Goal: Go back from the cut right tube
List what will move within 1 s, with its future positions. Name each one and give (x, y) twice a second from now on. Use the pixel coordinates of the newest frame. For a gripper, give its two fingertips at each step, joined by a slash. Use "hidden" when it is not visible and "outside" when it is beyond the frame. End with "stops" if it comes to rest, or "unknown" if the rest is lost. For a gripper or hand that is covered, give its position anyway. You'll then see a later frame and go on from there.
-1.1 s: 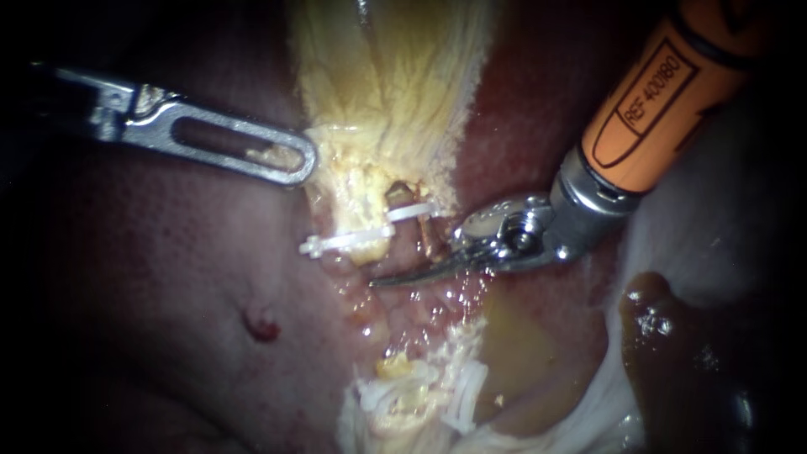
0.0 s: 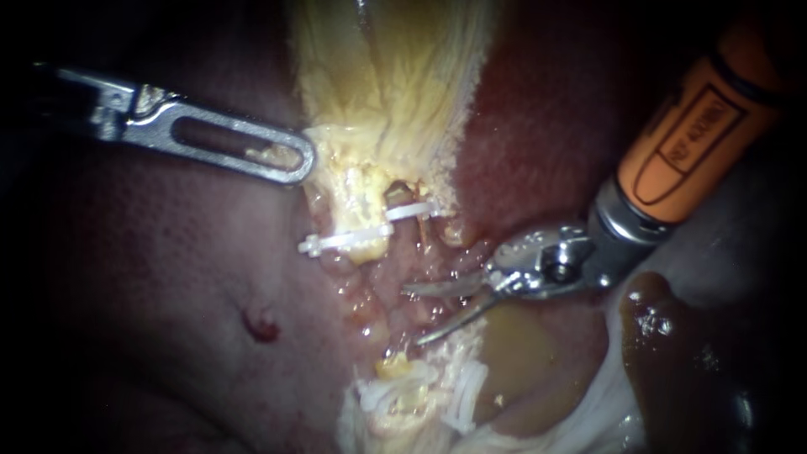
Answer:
left gripper (fenestrated forceps): (313, 160)/(310, 165) (311, 159)/(308, 164) (343, 187)/(341, 192)
right gripper (curved scissors): (402, 290)/(417, 343) (491, 235)/(497, 305) (515, 222)/(519, 296)

